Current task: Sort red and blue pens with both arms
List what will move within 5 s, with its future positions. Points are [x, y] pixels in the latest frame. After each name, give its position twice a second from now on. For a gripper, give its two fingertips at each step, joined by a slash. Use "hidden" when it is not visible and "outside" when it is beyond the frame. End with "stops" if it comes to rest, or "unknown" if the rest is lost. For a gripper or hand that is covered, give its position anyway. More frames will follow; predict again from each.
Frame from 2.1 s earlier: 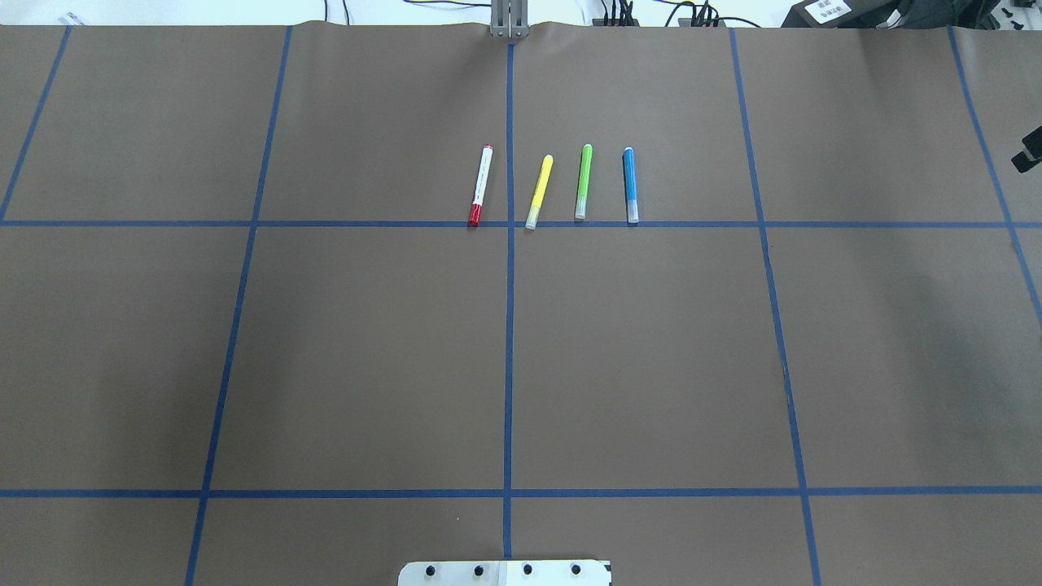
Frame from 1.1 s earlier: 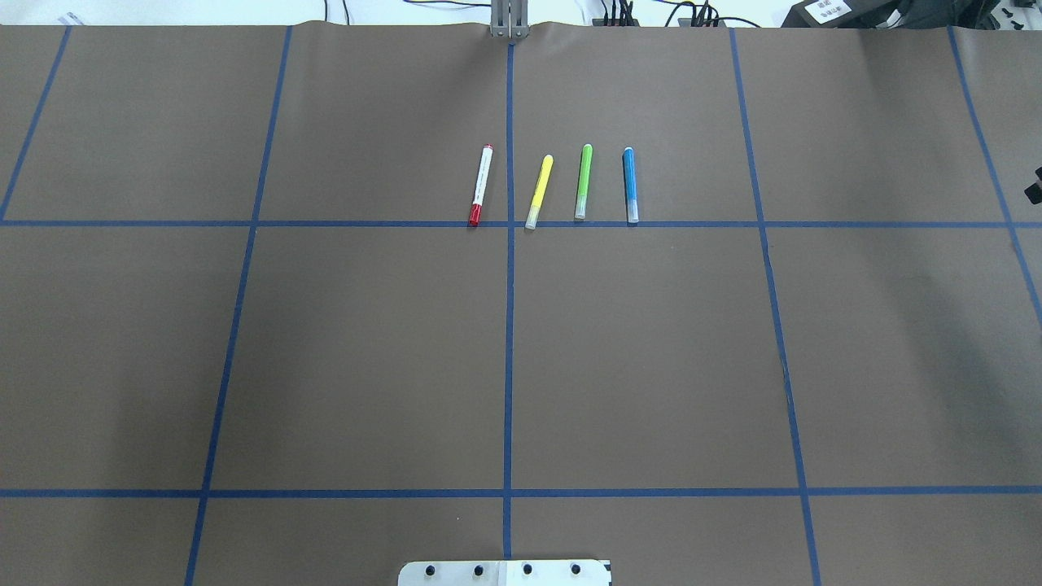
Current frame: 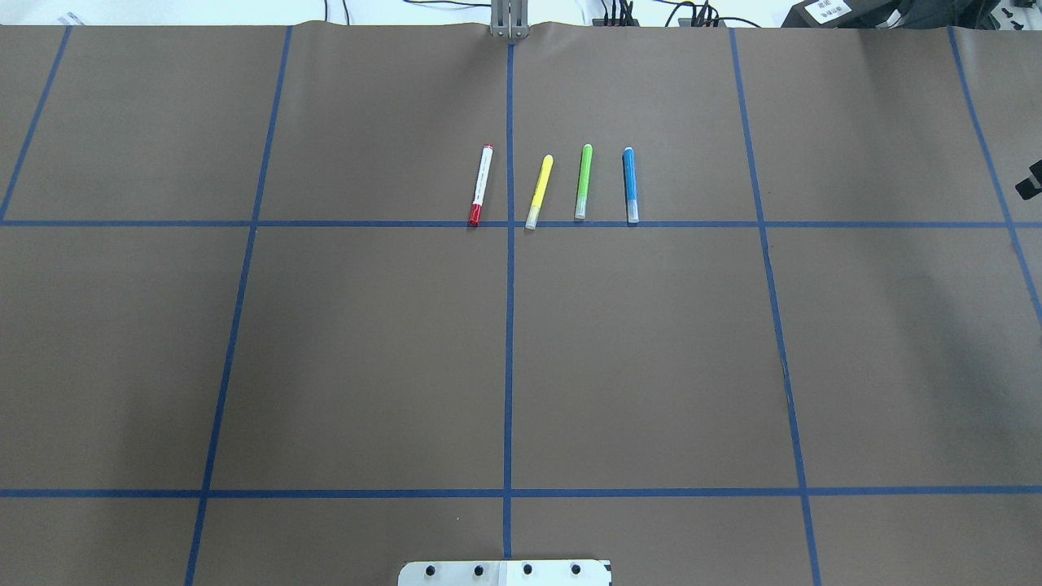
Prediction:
robot's left gripper: outside outside outside [83, 166]/[149, 161] [277, 143]/[337, 145] [382, 161]/[434, 169] [423, 181]/[470, 190] [440, 189]/[481, 199] [452, 200]/[487, 209] [461, 207]/[485, 213] [471, 217]/[482, 219]
robot's right gripper: [1004, 206]/outside [996, 205]/outside [984, 200]/[1031, 190] [964, 208]/[1010, 198] [952, 209]/[998, 199] [937, 215]/[983, 204] [928, 219]/[974, 209] [913, 223]/[960, 214] stops

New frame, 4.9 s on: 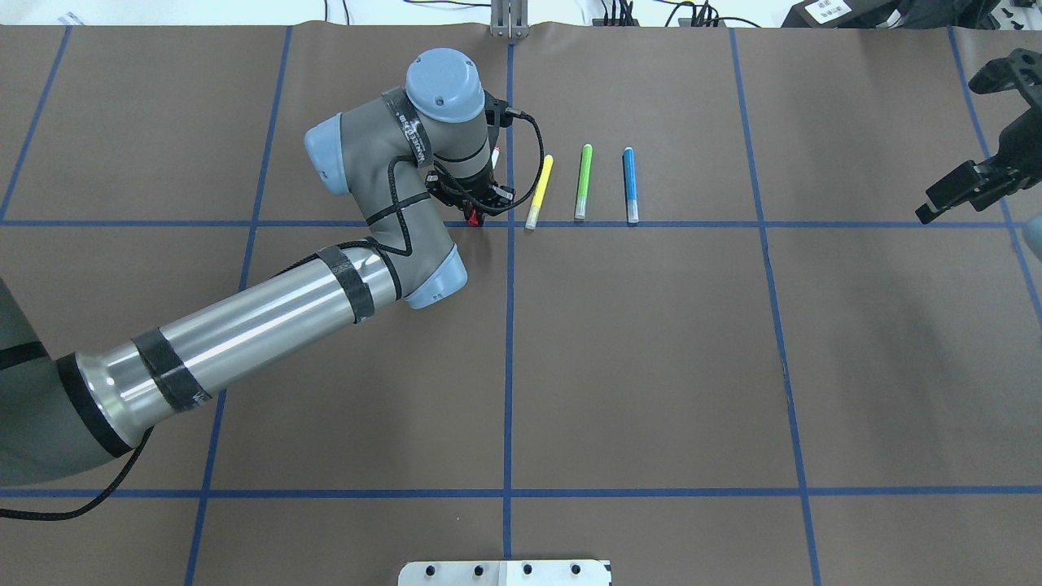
white marker with red cap: [485, 187] [469, 152] [388, 136] [224, 150] [68, 168] hidden hidden hidden hidden hidden hidden
robot's left gripper: [468, 216]/[483, 219] [464, 179]/[475, 180] [379, 170]/[389, 170] [216, 190]/[227, 189] [37, 215]/[48, 215] outside outside outside outside outside outside
robot's right gripper: [908, 228]/[955, 218] [883, 212]/[931, 205] [793, 209]/[845, 206] [730, 214]/[785, 211] [661, 216]/[716, 218] [616, 205]/[669, 208] [604, 205]/[650, 208] [603, 210]/[646, 213] [604, 217]/[640, 220] [616, 222]/[626, 223] [617, 206]/[627, 207]

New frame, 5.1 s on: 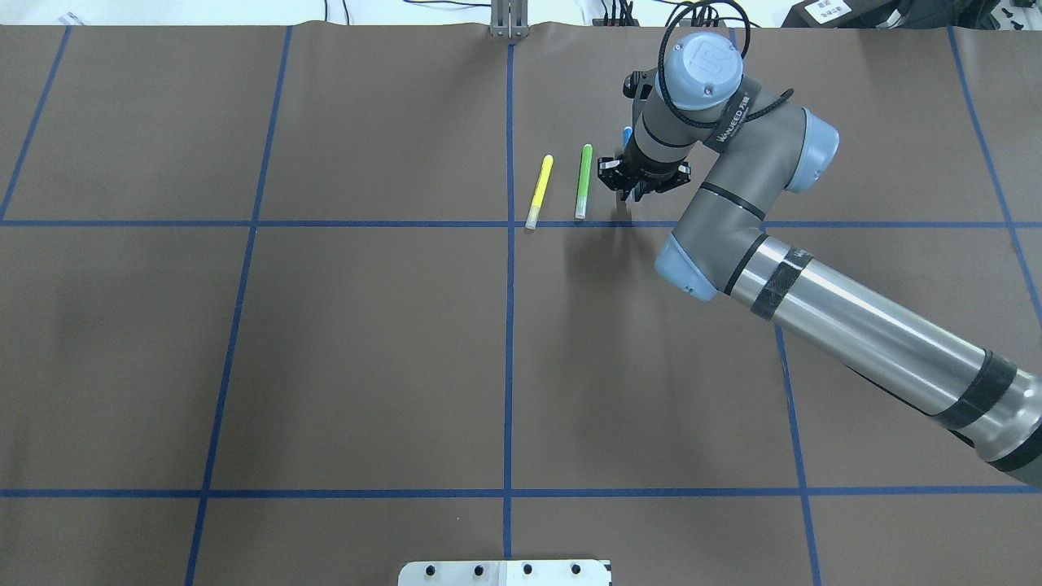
blue pen: [628, 166] [628, 142] [638, 138] [649, 132] [705, 127] [782, 117] [848, 142] [918, 158] [988, 170] [1034, 189] hidden
robot's right gripper: [617, 202]/[627, 203] [617, 180]/[627, 181] [627, 179]/[637, 180] [640, 172]/[650, 175] [690, 166]/[701, 169] [772, 155]/[782, 160] [834, 181]/[844, 186] [910, 202]/[920, 207] [973, 217]/[983, 222] [1031, 249]/[1040, 252] outside

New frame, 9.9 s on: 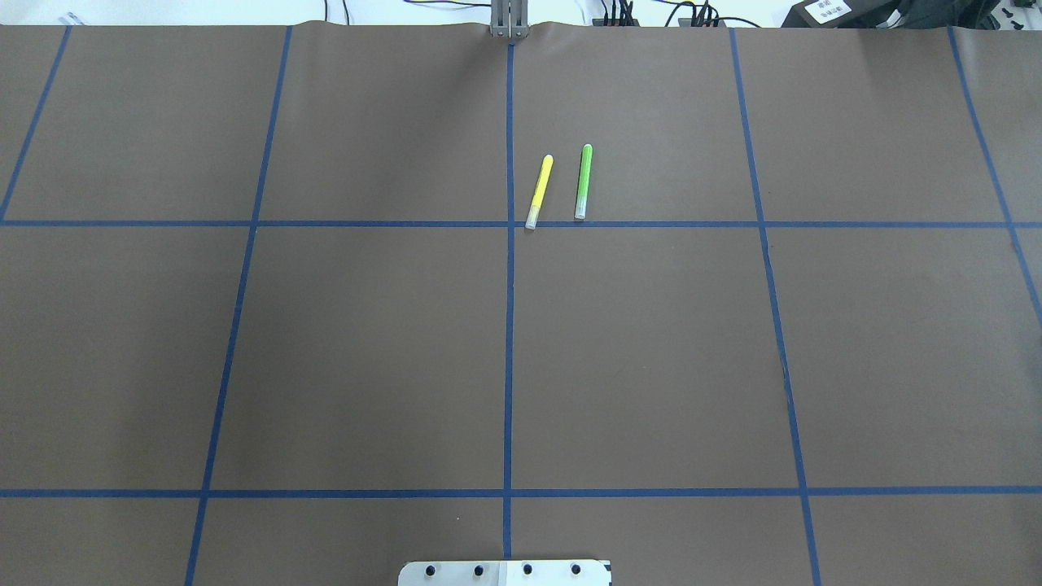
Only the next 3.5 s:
robot's right gripper: outside outside outside [1024, 190]/outside [1001, 193]/outside stops

